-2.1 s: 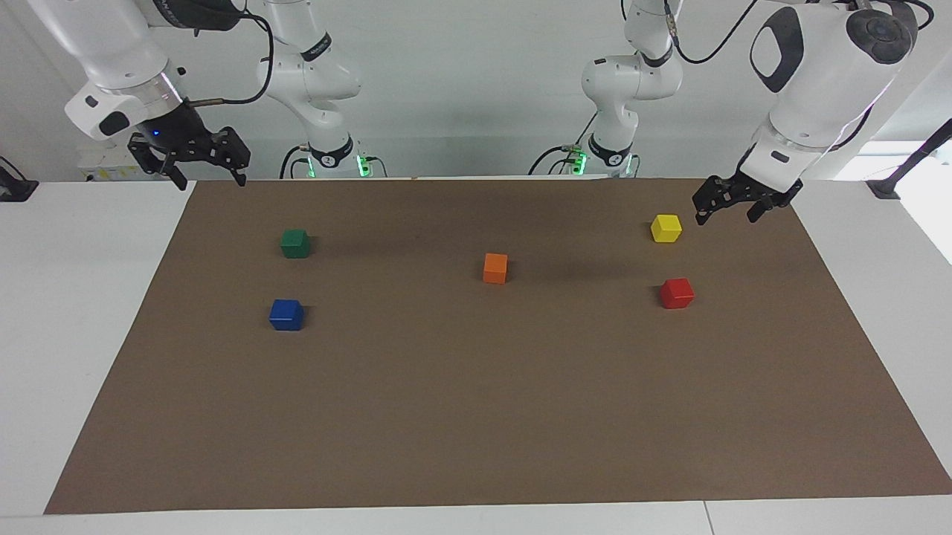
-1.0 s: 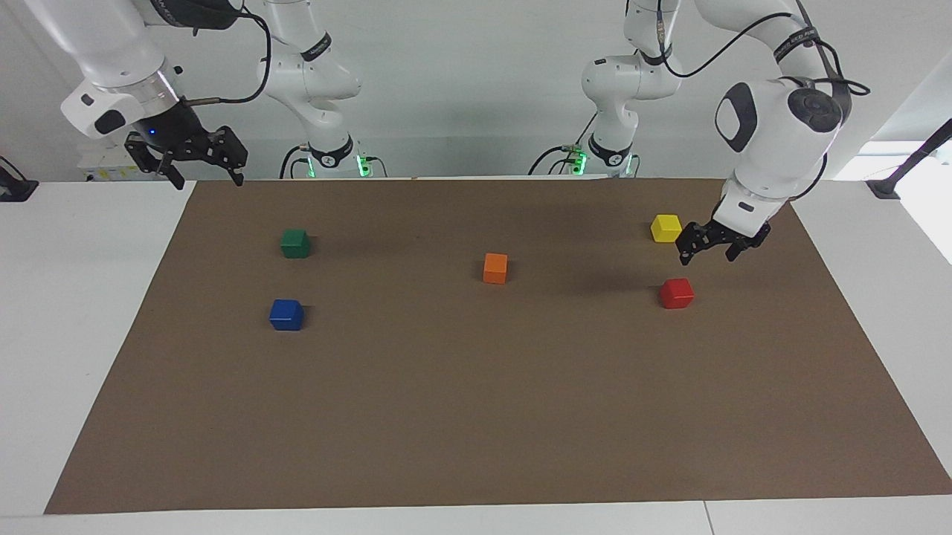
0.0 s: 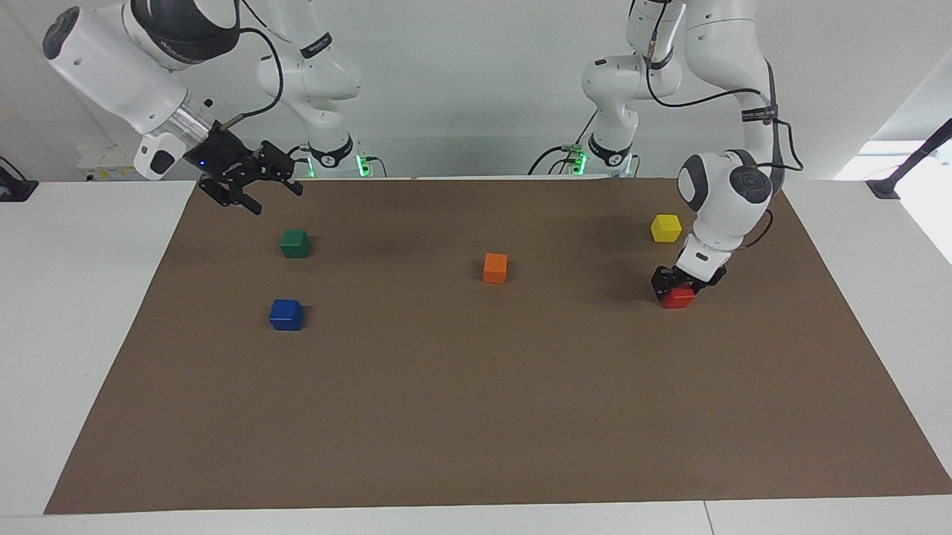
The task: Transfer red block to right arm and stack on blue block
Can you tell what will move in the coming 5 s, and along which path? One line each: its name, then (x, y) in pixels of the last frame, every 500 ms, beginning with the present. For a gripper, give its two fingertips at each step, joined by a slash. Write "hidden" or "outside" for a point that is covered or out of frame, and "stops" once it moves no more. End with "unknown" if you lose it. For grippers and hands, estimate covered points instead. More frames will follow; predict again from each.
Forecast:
red block: (677, 293) (677, 278) (631, 216) (525, 162) (471, 148) (442, 144) (436, 143) (439, 145) (446, 148) (433, 134) (415, 114)
robot's left gripper: (660, 298)/(693, 294) (662, 286)/(681, 279) (626, 228)/(637, 215) (514, 174)/(521, 157) (464, 165)/(461, 145) (435, 158)/(430, 139) (432, 160)/(427, 141) (442, 166)/(434, 140) (522, 198)/(509, 165) (615, 241)/(614, 212) (690, 246)/(715, 225)
robot's right gripper: (260, 209)/(299, 192) (310, 228)/(322, 195) (359, 215)/(342, 179) (402, 186)/(367, 157) (427, 162)/(387, 141) (451, 161)/(412, 143) (453, 153)/(428, 141) (458, 154)/(436, 143) (461, 156)/(439, 143) (450, 147)/(428, 132) (429, 127)/(417, 104)

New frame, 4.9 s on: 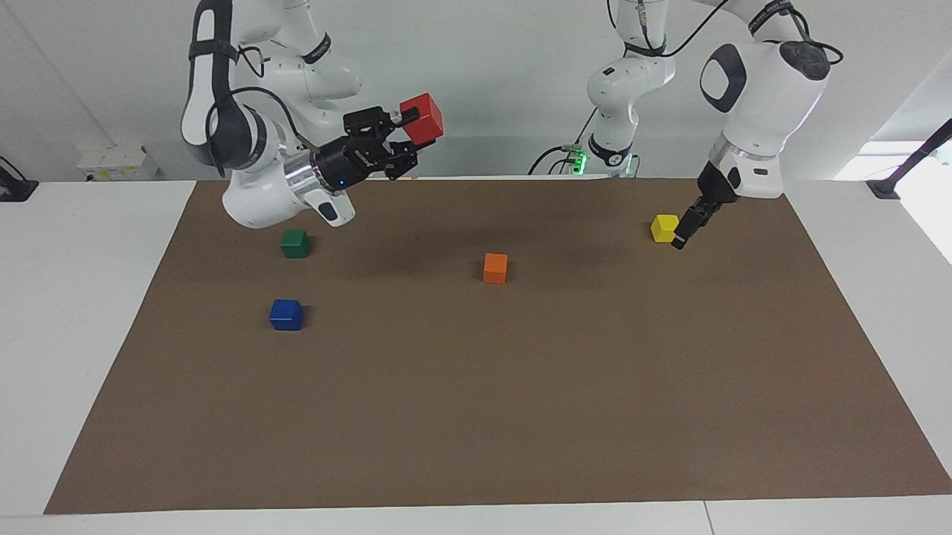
red block: (421, 119) (394, 97) (332, 143) (302, 204) (276, 261) (273, 290) (279, 301) stops
robot's left gripper: (677, 246)/(697, 224) (707, 246)/(748, 233) (703, 243)/(748, 233) (682, 233)/(728, 226) (679, 233)/(724, 227) (681, 234)/(726, 228) (686, 229)/(732, 223) (688, 224)/(735, 218) stops
robot's right gripper: (435, 134)/(420, 113) (398, 115)/(403, 88) (324, 155)/(347, 141) (283, 209)/(311, 205) (264, 270)/(290, 272) (262, 296)/(287, 299) (266, 308)/(290, 311) (264, 308)/(290, 311) (252, 305)/(294, 310) (215, 276)/(267, 274) (197, 202)/(252, 200)

